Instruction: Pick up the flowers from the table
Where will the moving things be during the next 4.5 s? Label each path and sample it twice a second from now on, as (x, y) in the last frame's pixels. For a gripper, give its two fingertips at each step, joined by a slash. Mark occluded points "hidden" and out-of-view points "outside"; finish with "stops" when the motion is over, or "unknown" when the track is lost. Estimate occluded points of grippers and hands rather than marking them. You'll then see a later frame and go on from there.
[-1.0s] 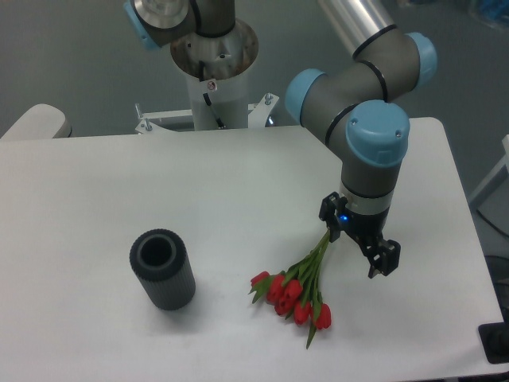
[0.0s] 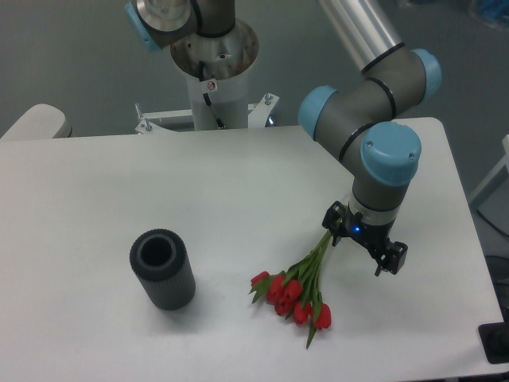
bunch of red tulips: (298, 284) (298, 284) (298, 284) (296, 282) (293, 281) (296, 284) (296, 301) (262, 327) (212, 324) (188, 317)
gripper: (377, 270)/(338, 243) (363, 256)/(325, 234) (341, 252)/(305, 232) (331, 254)/(297, 233) (320, 254)/(302, 243) (323, 258)/(318, 255) (330, 270)/(326, 268) (294, 303)/(289, 300) (246, 297)/(241, 294) (223, 291)/(217, 286)

